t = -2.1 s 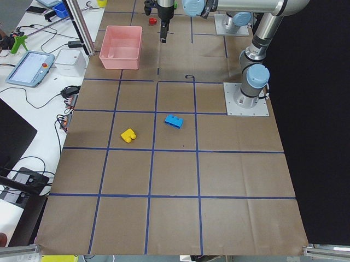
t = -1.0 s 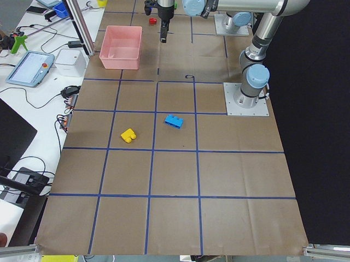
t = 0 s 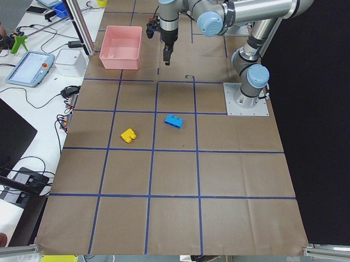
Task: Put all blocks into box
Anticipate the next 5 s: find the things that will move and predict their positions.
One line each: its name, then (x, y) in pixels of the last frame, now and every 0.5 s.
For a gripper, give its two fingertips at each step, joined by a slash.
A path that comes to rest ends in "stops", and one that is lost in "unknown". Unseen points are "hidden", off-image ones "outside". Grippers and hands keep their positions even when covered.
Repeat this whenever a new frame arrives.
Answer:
robot's left gripper: (168, 66)/(172, 54) (182, 92)/(187, 78) (182, 101)/(188, 88) (173, 112)/(178, 98) (168, 120)/(173, 107) (170, 125)/(174, 113) (170, 126)/(175, 114) (171, 126)/(176, 113) (171, 125)/(176, 115) (171, 125)/(175, 117) (168, 126)/(171, 119)
robot's right gripper: outside outside outside outside outside outside (172, 3)/outside (173, 8)/(172, 2) (175, 9)/(174, 3) (177, 6)/(176, 1) outside

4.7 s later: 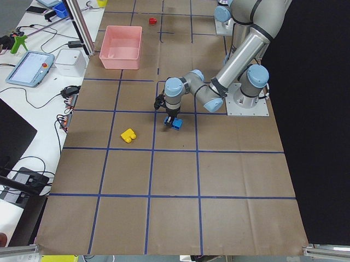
blue block: (173, 123) (163, 116) (153, 108) (145, 87) (136, 75) (130, 65) (126, 55) (122, 44) (121, 48) (121, 58) (121, 59)
robot's left gripper: (171, 125)/(175, 118) (164, 126)/(168, 118) (151, 115)/(155, 106) (143, 92)/(145, 82) (137, 80)/(138, 71) (121, 68)/(122, 60) (113, 53)/(114, 46) (120, 44)/(121, 37) (118, 52)/(119, 45) (115, 48)/(116, 38) (110, 48)/(111, 36)
robot's right gripper: outside outside outside (133, 21)/(132, 18) (129, 31)/(127, 27) (129, 26)/(127, 21) (142, 6)/outside (153, 8)/(152, 1) (153, 16)/(153, 8) (153, 20)/(153, 12) (153, 24)/(153, 18)

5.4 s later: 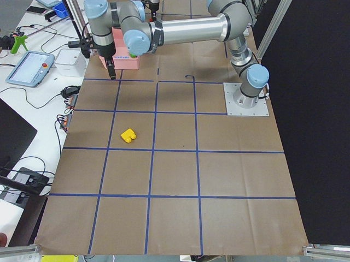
yellow block: (129, 135) (129, 135) (129, 135) (128, 136) (128, 136) (127, 136) (127, 136) (127, 136) (126, 134) (126, 132) (123, 117)
red block: hidden hidden (150, 2) (141, 8) (124, 18) (109, 29) (110, 43) (111, 51) (111, 51) (111, 51) hidden
robot's left gripper: (113, 77)/(110, 64) (125, 118)/(116, 104) (131, 125)/(119, 114) (132, 130)/(118, 124) (133, 135)/(119, 129) (137, 137)/(124, 131) (138, 139)/(125, 132) (137, 139)/(125, 132) (136, 137)/(127, 132) (135, 135)/(127, 131) (130, 122)/(121, 117)
robot's right gripper: (154, 26)/(154, 20) (154, 23)/(153, 20) (153, 10)/(153, 8) (145, 9)/(144, 6) (120, 25)/(119, 22) (113, 32)/(111, 28) (118, 33)/(113, 26) (124, 28)/(120, 21) (148, 7)/outside (176, 1)/outside outside

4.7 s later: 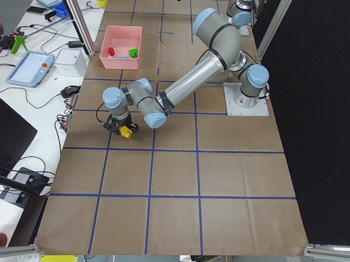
yellow block: (125, 131) (121, 107) (117, 83) (115, 64) (115, 48) (114, 49) (112, 53) stops
robot's left gripper: (134, 132)/(125, 127) (127, 113)/(119, 107) (121, 90)/(117, 82) (121, 66)/(120, 59) (120, 51)/(119, 44) (120, 54)/(118, 48) (116, 53)/(113, 45) (120, 43)/(117, 34) (131, 41)/(130, 33) (149, 40)/(152, 30) (163, 40)/(165, 29)
robot's right gripper: (180, 1)/outside outside outside outside outside outside outside outside stops

